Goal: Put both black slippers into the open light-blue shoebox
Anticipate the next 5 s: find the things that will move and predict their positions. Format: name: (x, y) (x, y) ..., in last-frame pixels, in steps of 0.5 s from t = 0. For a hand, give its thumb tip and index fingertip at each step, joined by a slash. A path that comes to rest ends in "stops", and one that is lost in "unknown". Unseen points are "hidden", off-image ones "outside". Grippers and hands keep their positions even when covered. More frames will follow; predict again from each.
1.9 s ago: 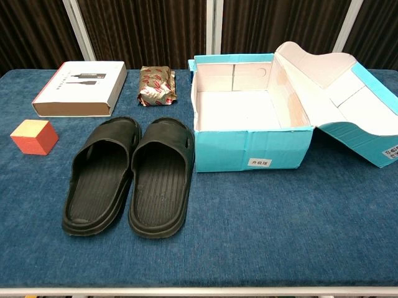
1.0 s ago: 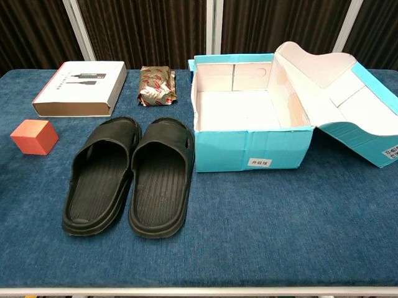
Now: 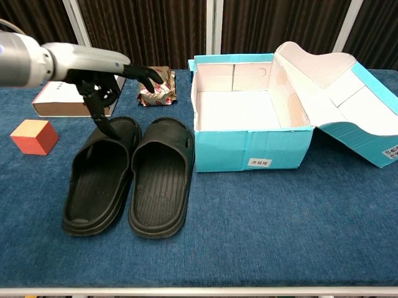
black slipper: (162, 177) (162, 177) (162, 177) (162, 177) (162, 177) (164, 179) (147, 157) (124, 116) (163, 70) (211, 48) (254, 61)
black slipper: (101, 176) (101, 176) (101, 176) (101, 176) (101, 176) (101, 176) (95, 171) stops
five-fingered robot hand: (118, 138)/(152, 91) (142, 150)/(164, 106) (151, 150)/(165, 111) (150, 147)/(164, 118) (152, 145)/(164, 123) (156, 144)/(169, 125) (132, 118)/(141, 98) (103, 76)/(111, 59) (140, 40)/(144, 23) (187, 25)/(187, 5) (229, 42)/(226, 22)

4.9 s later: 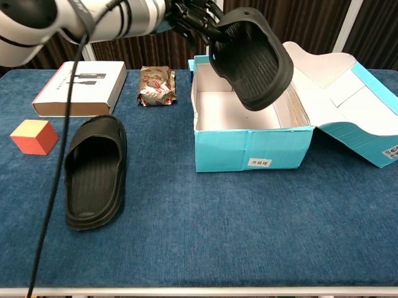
black slipper: (252, 58) (261, 74) (258, 85) (257, 95) (257, 94) (252, 94) (250, 95) (250, 95) (241, 104) (231, 112) (231, 112)
five-fingered robot hand: (228, 39)/(225, 19) (234, 55)/(232, 34) (231, 72)/(230, 50) (228, 87)/(229, 64) (229, 94)/(228, 49) (225, 89)/(234, 33) (224, 74)/(251, 13) (233, 77)/(271, 58) (232, 83)/(267, 75) (227, 82)/(257, 73) (194, 65)/(224, 45)

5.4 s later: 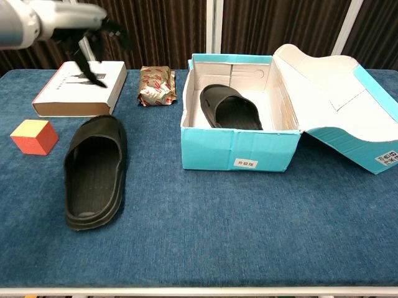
black slipper: (96, 173) (96, 173) (93, 174) (85, 150) (123, 88) (214, 49) (250, 60) (243, 81) (232, 89) (219, 88) (209, 89)
five-fingered robot hand: (105, 86)/(129, 48) (81, 143)/(102, 106) (87, 149)/(99, 118) (76, 111)/(87, 92) (108, 44)/(124, 31) (202, 18)/(202, 5) (235, 33)/(224, 23) (227, 56)/(219, 46) (215, 72)/(208, 57) (205, 86)/(197, 62) (199, 94)/(193, 64)

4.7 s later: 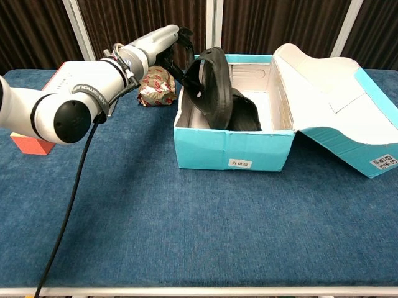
black slipper: (231, 112) (230, 113) (226, 112) (224, 112) (224, 112) (224, 112) (224, 112) (224, 112) (224, 111) (218, 109) (210, 107)
black slipper: (211, 88) (207, 89) (203, 88) (202, 87) (202, 87) (200, 90) (200, 94) (200, 95) (199, 96) (192, 96) (184, 95)
light-blue shoebox: (275, 114) (274, 115) (271, 116) (270, 117) (269, 117) (269, 117) (268, 116) (268, 116) (268, 116) (263, 112) (256, 108)
five-fingered robot hand: (200, 92)/(192, 64) (198, 96)/(193, 64) (190, 80)/(193, 24) (188, 54)/(190, 3) (191, 70)/(224, 51) (186, 84)/(222, 74) (172, 94)/(204, 85) (187, 80)/(218, 67) (196, 82)/(223, 71) (196, 89)/(219, 80) (188, 81)/(211, 68)

